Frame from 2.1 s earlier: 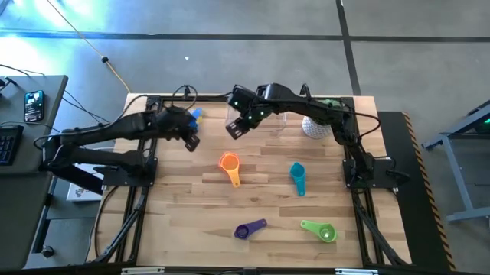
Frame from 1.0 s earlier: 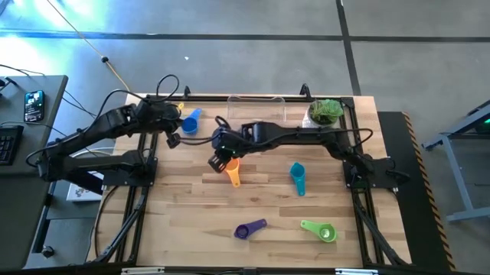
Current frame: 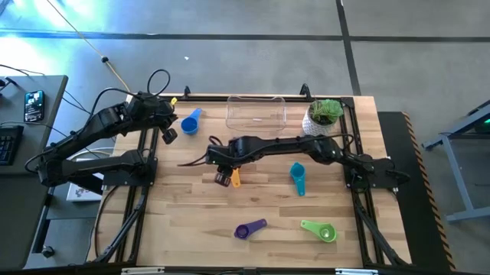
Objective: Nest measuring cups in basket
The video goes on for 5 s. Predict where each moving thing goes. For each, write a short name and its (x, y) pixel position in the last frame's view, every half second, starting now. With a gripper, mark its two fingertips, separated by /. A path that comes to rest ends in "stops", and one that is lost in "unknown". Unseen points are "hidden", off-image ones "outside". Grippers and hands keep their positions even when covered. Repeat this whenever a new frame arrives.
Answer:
yellow measuring cup: (231, 168) (231, 168) (233, 168) (233, 168) (234, 166) (235, 164) (235, 164) (235, 161) (236, 155) (258, 157) (269, 163)
robot's right gripper: (223, 168)/(225, 162) (223, 170)/(226, 164) (224, 168)/(226, 165) (225, 168)/(227, 166) (227, 168)/(228, 167) (227, 165)/(227, 165) (228, 165)/(228, 165) (228, 162)/(228, 162) (229, 154)/(229, 154) (251, 156)/(251, 156) (263, 162)/(263, 162)

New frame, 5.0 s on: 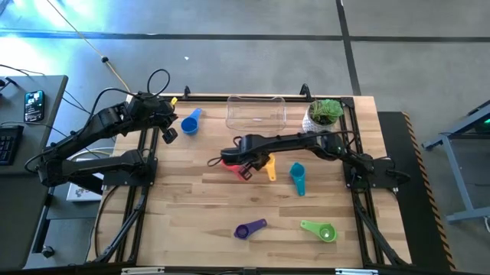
blue measuring cup: (191, 122) (191, 122) (191, 122) (191, 122) (191, 122) (191, 122) (191, 122) (190, 123) (189, 127) (190, 134) (201, 149)
robot's left gripper: (176, 116)/(177, 117) (176, 116)/(177, 117) (176, 116)/(177, 117) (180, 117)/(181, 119) (181, 113)/(185, 116) (180, 118)/(184, 121) (180, 122)/(185, 124) (184, 123)/(184, 123) (180, 124)/(180, 124) (185, 132)/(185, 132) (202, 137)/(202, 137)
robot's right gripper: (263, 162)/(263, 162) (262, 164)/(262, 164) (259, 166)/(262, 163) (247, 149)/(251, 146) (257, 123)/(261, 120) (262, 115)/(265, 111) (262, 115)/(265, 111) (262, 115)/(265, 111) (262, 115)/(266, 111) stops

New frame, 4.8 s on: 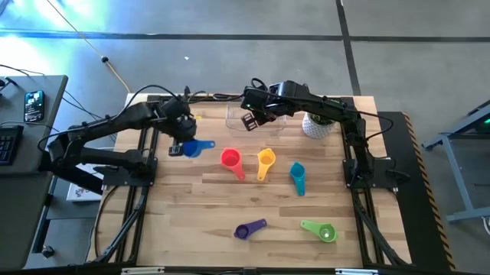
blue measuring cup: (195, 147) (213, 151) (230, 155) (230, 158) stops
robot's left gripper: (193, 139)/(193, 140) (218, 138)/(218, 138) (233, 144)/(233, 144) (234, 150)/(234, 150) (234, 151)/(234, 151) (235, 153)/(234, 153) (235, 150)/(233, 152) (223, 145)/(221, 147) (208, 139)/(207, 142) (193, 133)/(193, 137) (183, 132)/(183, 136)
robot's right gripper: (260, 117)/(265, 115) (260, 117)/(265, 114) (260, 116)/(265, 114) (260, 116)/(265, 113) (260, 116)/(265, 113) (260, 116)/(265, 113) (259, 120)/(263, 117) (260, 124)/(265, 121) (260, 134)/(265, 132) (258, 149)/(263, 147) (254, 160)/(259, 159)

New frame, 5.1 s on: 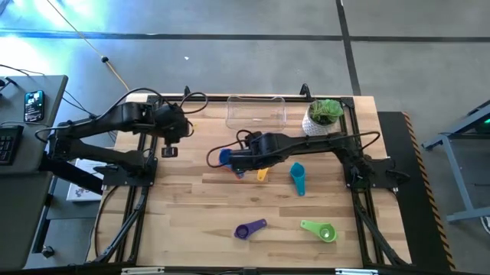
yellow measuring cup: (266, 163) (266, 163) (266, 163) (266, 163) (266, 163) (266, 163) (266, 163) (265, 163) (254, 163) (243, 160) (234, 157)
robot's right gripper: (254, 159)/(259, 158) (253, 154)/(258, 152) (255, 152)/(259, 150) (255, 156)/(259, 154) (255, 158)/(259, 156) (256, 162)/(260, 160) (256, 163)/(260, 160) (258, 163)/(258, 163) (255, 158)/(255, 158) (226, 159)/(226, 159) (226, 156)/(226, 156)

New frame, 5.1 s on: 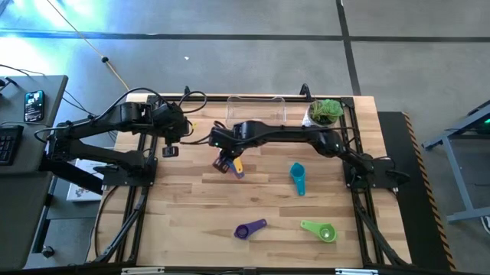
robot's left gripper: (183, 131)/(184, 135) (183, 131)/(184, 135) (183, 131)/(184, 135) (183, 131)/(184, 135) (183, 132)/(183, 135) (183, 132)/(183, 136) (186, 145)/(186, 149) (177, 156)/(177, 159) (190, 168)/(190, 171) (203, 172)/(203, 174) (203, 172)/(203, 174)
robot's right gripper: (226, 156)/(226, 156) (227, 160)/(227, 160) (226, 161)/(228, 158) (244, 155)/(247, 153) (245, 159)/(248, 157) (244, 166)/(247, 163) (246, 167)/(249, 164) (249, 165)/(252, 162) (254, 142)/(257, 139) (267, 120)/(270, 117) (279, 110)/(282, 107)

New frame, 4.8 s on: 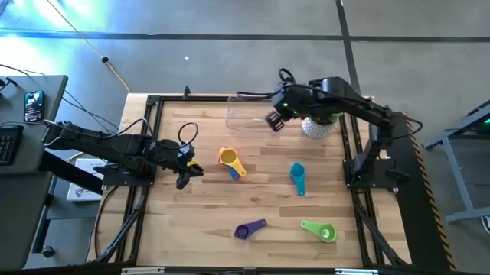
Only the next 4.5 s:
robot's left gripper: (203, 172)/(203, 174) (203, 172)/(203, 174) (203, 172)/(203, 175) (206, 171)/(206, 174) (208, 165)/(209, 168) (208, 164)/(209, 167) (210, 170)/(211, 172) (218, 175)/(219, 178) (225, 175)/(226, 177) (228, 174)/(229, 177)
robot's right gripper: (278, 108)/(282, 105) (279, 111)/(282, 108) (277, 116)/(280, 113) (280, 110)/(283, 107) (284, 106)/(286, 103) (295, 124)/(297, 121) (275, 146)/(277, 144) (260, 159)/(262, 157) (252, 164)/(254, 162) (248, 165)/(251, 164)

